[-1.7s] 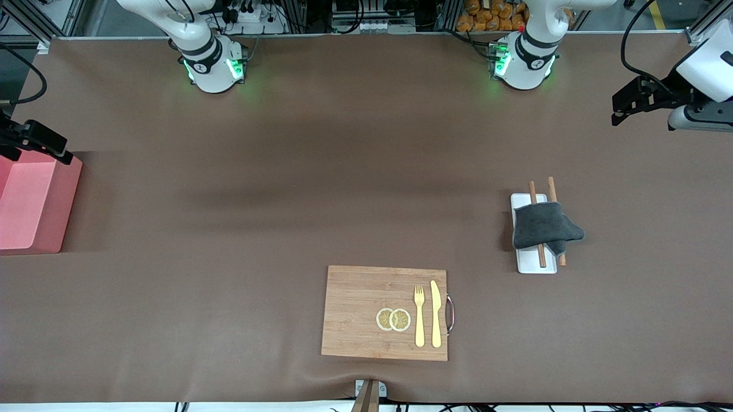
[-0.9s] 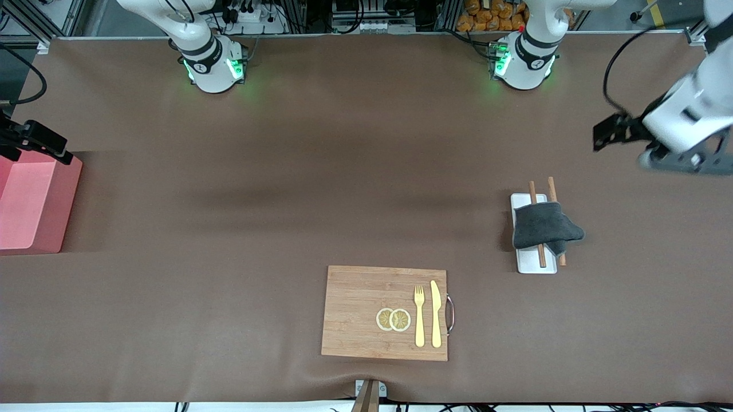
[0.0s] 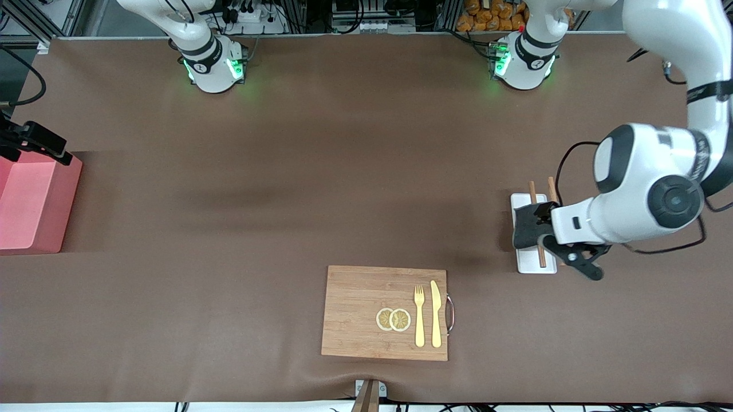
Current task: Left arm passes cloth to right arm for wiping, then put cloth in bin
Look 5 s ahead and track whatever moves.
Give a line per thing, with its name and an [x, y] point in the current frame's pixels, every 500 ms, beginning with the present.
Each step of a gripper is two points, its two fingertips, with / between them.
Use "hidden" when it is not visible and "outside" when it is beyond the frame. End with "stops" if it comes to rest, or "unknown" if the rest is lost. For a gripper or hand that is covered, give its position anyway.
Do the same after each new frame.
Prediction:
dark grey cloth: [546, 227] [546, 227] [546, 227] [546, 227] [546, 227] [546, 227] [545, 227] [537, 231] [471, 225] [394, 210] [329, 194]
robot's left gripper: [540, 222]/[573, 244] [521, 229]/[541, 258] [527, 231]/[547, 259] [528, 230]/[547, 258] [531, 227]/[549, 254] [539, 233]/[546, 243] [542, 238]/[543, 238] [543, 235]/[544, 236] [480, 215]/[481, 216] [388, 194]/[389, 194] [333, 183]/[334, 184]
robot's right gripper: [20, 157]/[68, 161] [22, 158]/[69, 162] [22, 158]/[69, 162] [22, 158]/[70, 162] [23, 159]/[71, 162] [23, 159]/[71, 163] [24, 159]/[71, 163] [28, 160]/[74, 166] [84, 143]/[116, 161] [188, 135]/[210, 166] [246, 161]/[258, 199]

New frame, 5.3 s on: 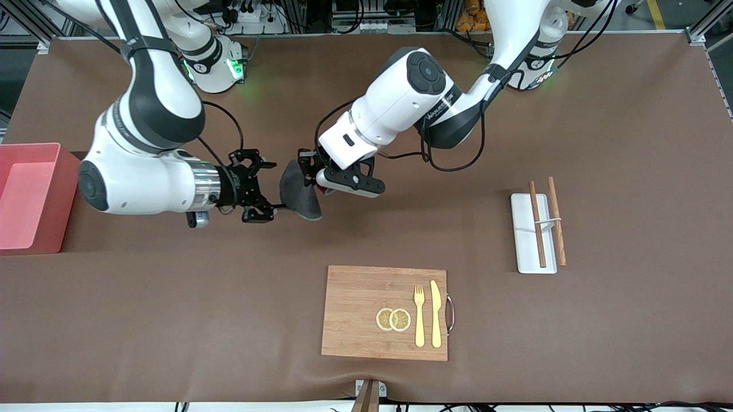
dark grey cloth: [300, 191] [310, 191] [311, 190] [304, 192] [290, 204] [255, 221] [181, 227] [115, 227] [134, 238] [220, 238] [253, 233]
robot's left gripper: [306, 182]/[308, 182] [298, 183]/[299, 183] [297, 183]/[299, 183] [295, 190]/[326, 196] [392, 222]/[429, 223] [497, 217]/[536, 212] [569, 212]/[608, 201] [599, 172]/[644, 165] [629, 140]/[679, 144] [622, 137]/[672, 144] [602, 145]/[650, 151]
robot's right gripper: [274, 167]/[282, 205] [296, 168]/[303, 198] [303, 182]/[304, 184] [294, 186]/[295, 188] [280, 213]/[282, 214] [247, 225]/[249, 226] [159, 228]/[161, 229] [84, 228]/[86, 227] [132, 243]/[134, 243] [224, 244]/[226, 245] [274, 238]/[276, 239]

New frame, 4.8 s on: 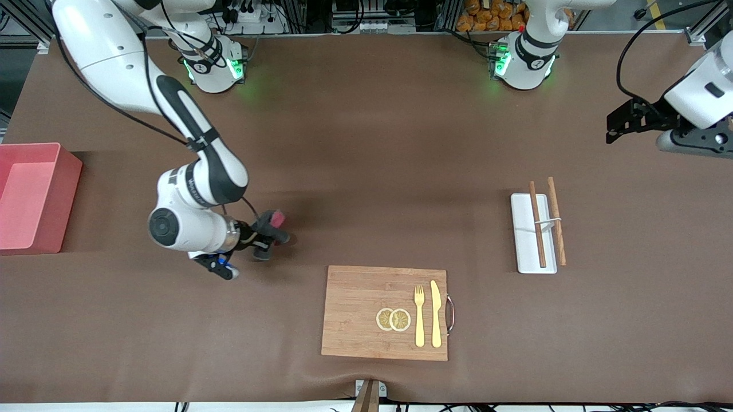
dark grey cloth: [269, 233] [234, 233] [142, 225] [48, 208] hidden [17, 223] stops
robot's left gripper: [610, 140]/[659, 146] [596, 142]/[645, 149] [586, 138]/[635, 147] [596, 140]/[647, 146] [598, 141]/[649, 143] [605, 141]/[656, 143] [612, 141]/[663, 142] [613, 139]/[664, 139] [612, 133]/[662, 134] stops
robot's right gripper: [263, 239]/[264, 240] [247, 237]/[249, 238] [139, 234]/[142, 234] [35, 214]/[38, 213] outside outside outside outside/[6, 182] [29, 198]/[71, 191] [95, 191]/[136, 192] [83, 185]/[125, 190]

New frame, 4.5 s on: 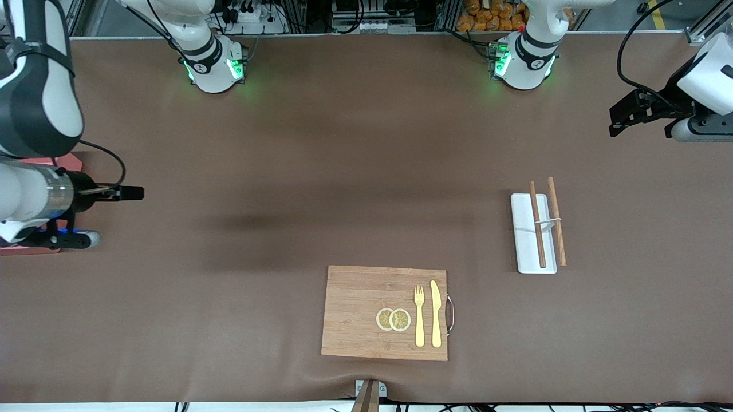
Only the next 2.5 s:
robot's left gripper: [613, 133]/[664, 134] [610, 133]/[661, 134] [602, 131]/[653, 133] [598, 130]/[649, 133] [605, 130]/[656, 132] [609, 131]/[660, 132]
robot's right gripper: [98, 191]/[139, 192] [78, 184]/[121, 189] [28, 145]/[75, 152] [35, 143]/[83, 148] [27, 159]/[76, 164] [26, 166]/[75, 171]

